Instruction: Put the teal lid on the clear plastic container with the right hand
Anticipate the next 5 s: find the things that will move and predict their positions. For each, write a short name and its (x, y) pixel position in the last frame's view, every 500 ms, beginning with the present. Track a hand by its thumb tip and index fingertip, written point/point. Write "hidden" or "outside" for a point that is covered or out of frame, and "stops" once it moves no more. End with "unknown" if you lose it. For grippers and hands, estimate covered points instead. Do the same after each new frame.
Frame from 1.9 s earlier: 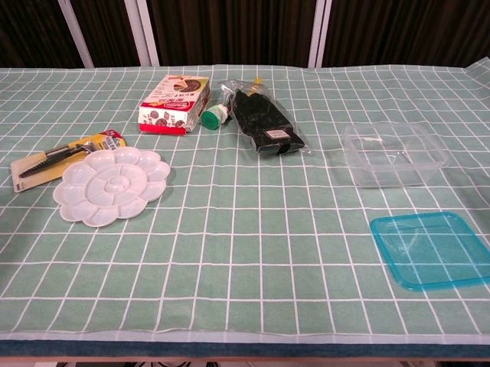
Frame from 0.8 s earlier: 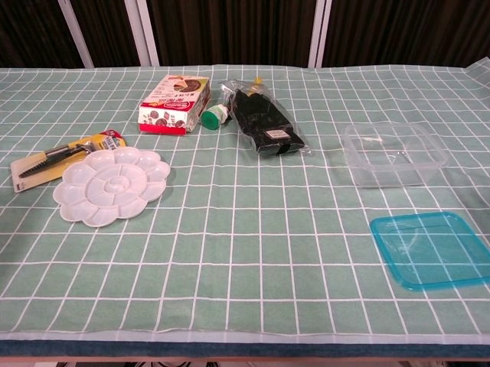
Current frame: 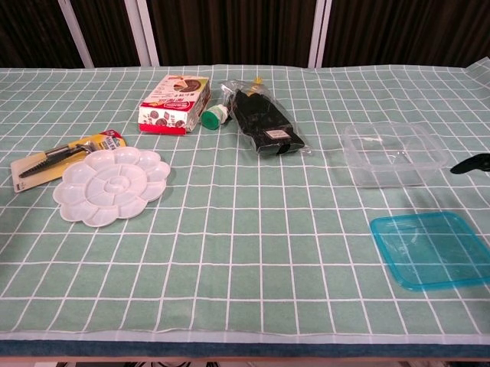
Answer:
right robot hand: (488, 260)/(451, 171) (472, 284)/(404, 194) (462, 283)/(405, 202) (459, 284)/(407, 208) (464, 286)/(411, 210) (462, 286)/(410, 211) (463, 286)/(412, 211) (467, 288)/(415, 212) (463, 288)/(413, 213) (459, 286)/(412, 213) (457, 286)/(411, 213)

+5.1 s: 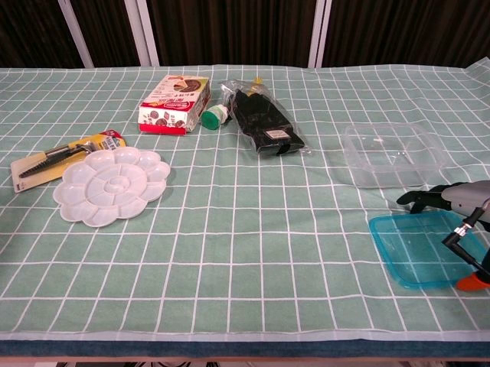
teal plastic lid: (432, 248) (431, 248) (430, 247) (430, 245) (431, 238) (435, 208) (424, 147) (409, 120) (405, 127) (398, 132) (394, 129)
right robot hand: (456, 286)/(410, 213) (454, 285)/(411, 211) (454, 284)/(411, 210) (456, 281)/(412, 208) (459, 274)/(413, 200) (467, 244)/(417, 169) (449, 178)/(407, 114) (426, 145)/(396, 93) (417, 149)/(394, 103) (410, 154)/(386, 108) (409, 150)/(381, 105)

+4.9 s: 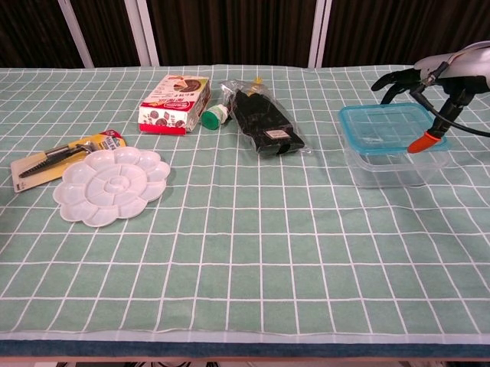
teal plastic lid: (394, 128) (397, 132) (399, 137) (398, 143) (399, 145) (402, 146) stops
right robot hand: (408, 150)/(381, 104) (413, 152)/(382, 107) (416, 158)/(385, 112) (415, 163)/(385, 117) (416, 166)/(385, 120) (419, 167)/(387, 121) (423, 168)/(386, 119) (428, 161)/(386, 107) (425, 129)/(401, 95) (426, 110)/(424, 102) (436, 129)/(439, 124)

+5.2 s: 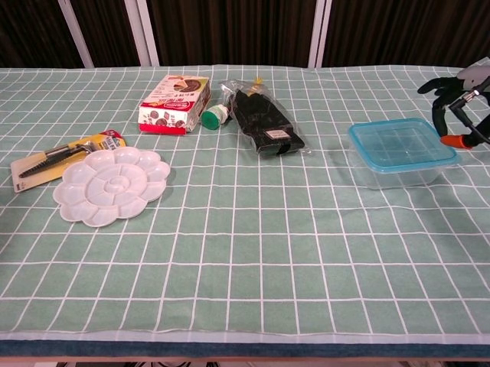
teal plastic lid: (403, 145) (403, 145) (403, 145) (402, 146) (395, 144) (395, 144) (395, 144) (396, 143) (397, 143) (395, 143) (390, 147)
clear plastic container: (400, 155) (399, 155) (399, 155) (397, 156) (393, 154) (393, 154) (393, 154) (394, 153) (394, 153) (393, 153) (389, 156)
right robot hand: (441, 140)/(444, 136) (445, 152)/(447, 148) (438, 156)/(441, 153) (433, 151)/(436, 148) (416, 119)/(419, 115) (392, 112)/(396, 109) (390, 119)/(394, 115) (395, 122)/(399, 119) (397, 126)/(401, 123) (394, 126)/(398, 123) (384, 115)/(387, 112)

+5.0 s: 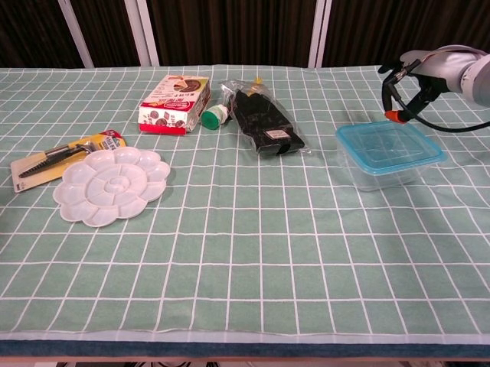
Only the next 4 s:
right robot hand: (385, 114)/(389, 111) (364, 128)/(367, 125) (354, 132)/(357, 128) (349, 134)/(352, 131) (346, 136)/(350, 133) (345, 137)/(349, 134) (342, 143)/(346, 139) (357, 137)/(360, 133) (415, 100)/(403, 46)

